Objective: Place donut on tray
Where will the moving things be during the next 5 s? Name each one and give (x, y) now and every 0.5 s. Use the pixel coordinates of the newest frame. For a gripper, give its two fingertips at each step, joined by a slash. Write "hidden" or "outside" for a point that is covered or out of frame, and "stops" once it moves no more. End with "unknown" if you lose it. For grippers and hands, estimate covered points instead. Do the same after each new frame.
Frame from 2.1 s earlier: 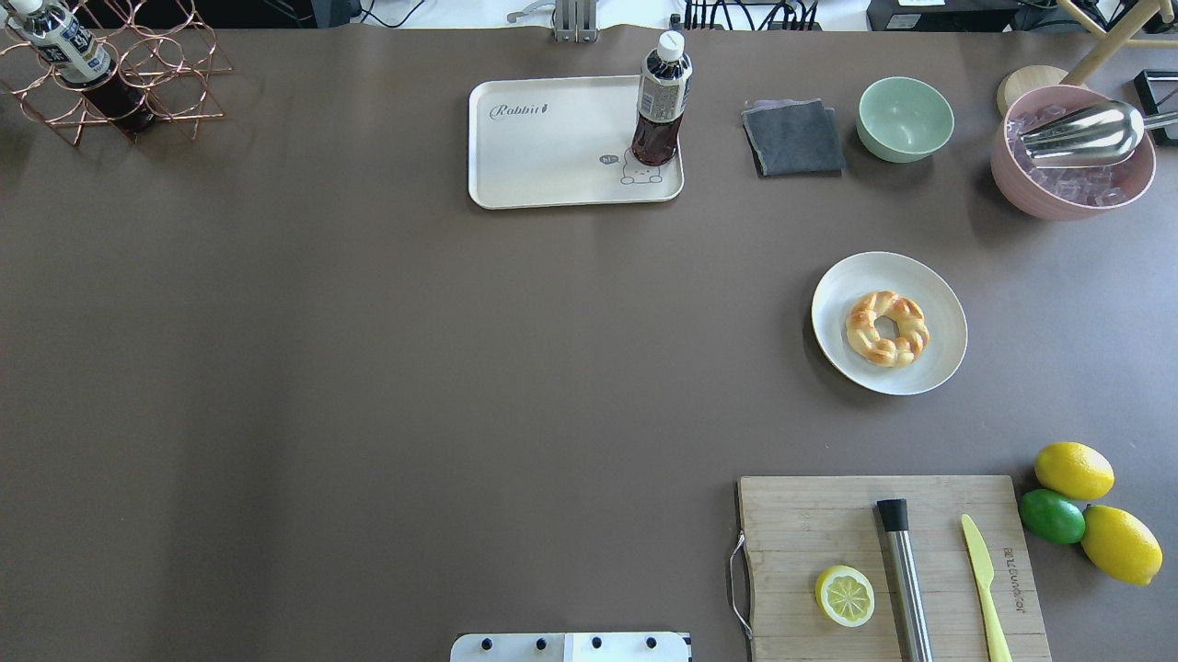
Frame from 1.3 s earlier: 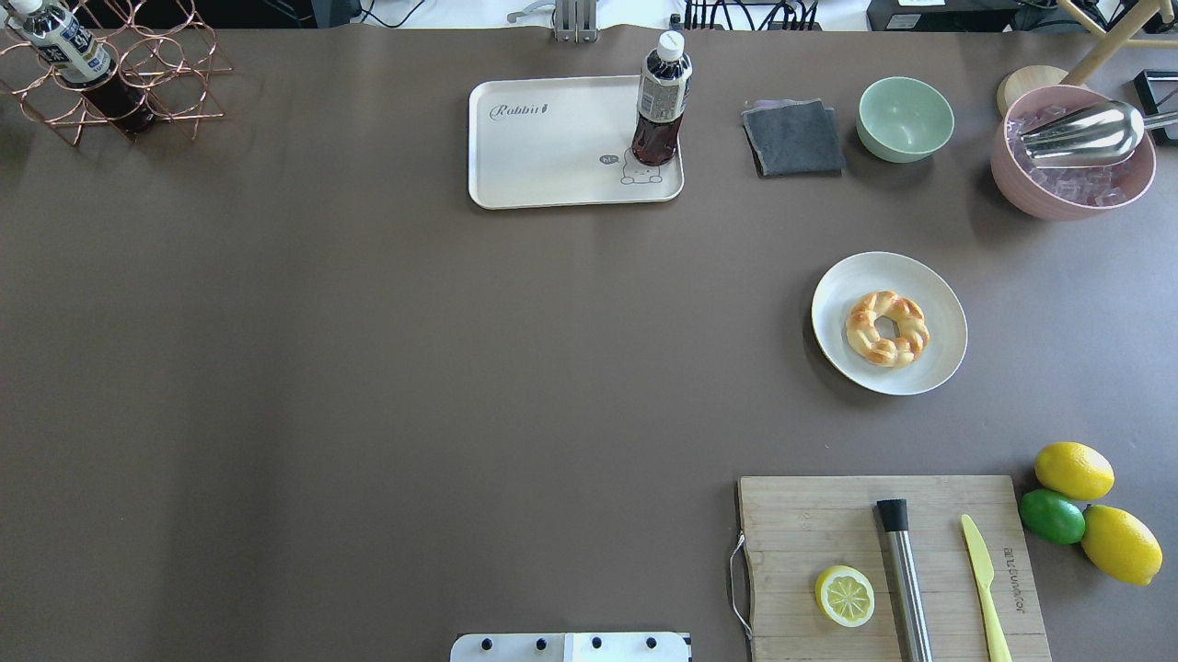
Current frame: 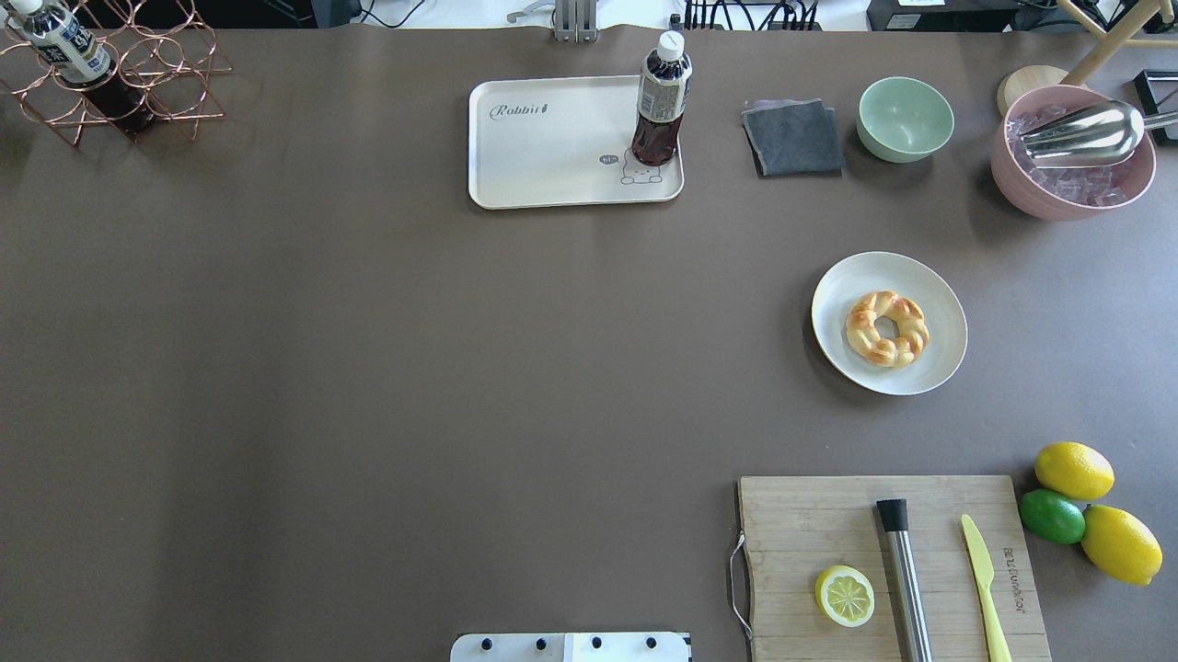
white round plate: (889, 324) (889, 324) (889, 324) (889, 324) (889, 324) (889, 324) (885, 322) (870, 317) (821, 291) (727, 279) (648, 291)
golden twisted donut: (887, 329) (887, 329) (887, 329) (887, 329) (887, 329) (887, 329) (883, 328) (868, 322) (819, 297) (725, 287) (648, 295)
robot's left gripper: outside outside outside outside outside outside outside outside outside outside (202, 333)/(272, 314)
robot's right gripper: outside outside (1163, 293)/outside (1024, 289)/(1079, 292) (960, 308)/(1012, 308) (941, 323)/(988, 323) (950, 325)/(967, 326) (941, 312)/(945, 313) (896, 296)/(898, 296) (804, 294)/(807, 295) (727, 300)/(730, 301)

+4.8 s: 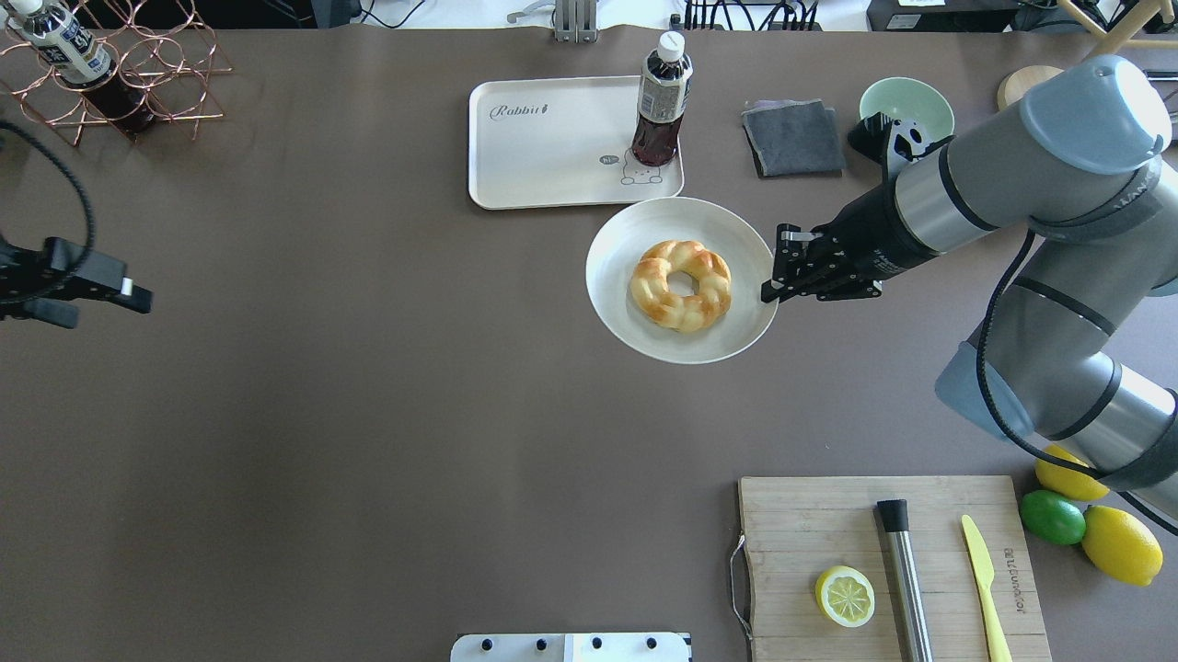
white round plate: (683, 279) (611, 302) (583, 333) (569, 336) (555, 341) (547, 346) (535, 309) (521, 256) (519, 181) (521, 115) (533, 110)
golden twisted donut: (681, 285) (613, 306) (583, 337) (569, 339) (555, 343) (549, 348) (537, 313) (522, 261) (519, 184) (524, 119) (538, 113)
robot's left gripper: (84, 319)/(153, 305) (307, 347)/(379, 324) (376, 342)/(446, 318) (414, 364)/(476, 342) (431, 370)/(480, 352) (456, 364)/(459, 362) (454, 360)/(458, 359) (432, 307)/(435, 305) (447, 208)/(449, 206) (469, 148)/(471, 145) (488, 160)/(490, 157)
robot's right gripper: (763, 295)/(766, 296) (697, 313)/(701, 314) (671, 344)/(674, 345) (660, 345)/(663, 346) (647, 346)/(650, 347) (639, 356)/(643, 357) (627, 349)/(660, 358) (674, 328)/(748, 351) (767, 310)/(838, 328) (897, 287)/(963, 294) (941, 289)/(1006, 294)

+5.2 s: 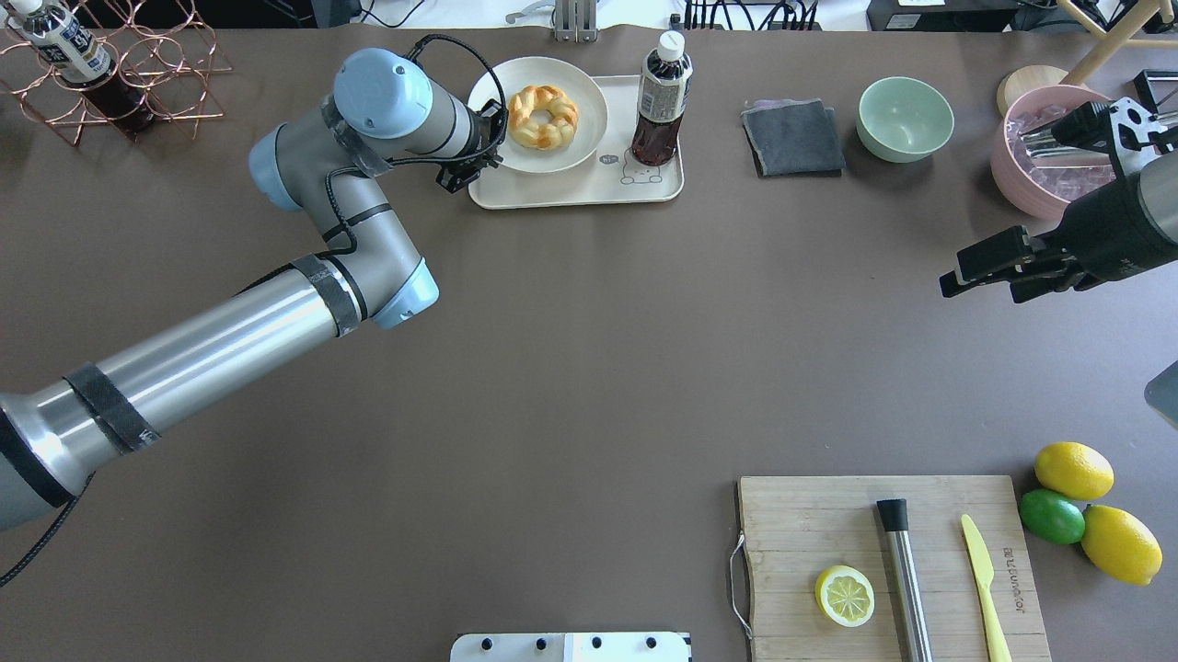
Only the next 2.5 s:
robot's left gripper: (494, 162)/(496, 160) (496, 174)/(506, 161) (437, 175)/(474, 136) (226, 166)/(292, 141) outside outside
robot's right gripper: (944, 289)/(1009, 294) (947, 290)/(1012, 295) (965, 278)/(1030, 282) (1048, 250)/(1109, 247) outside outside

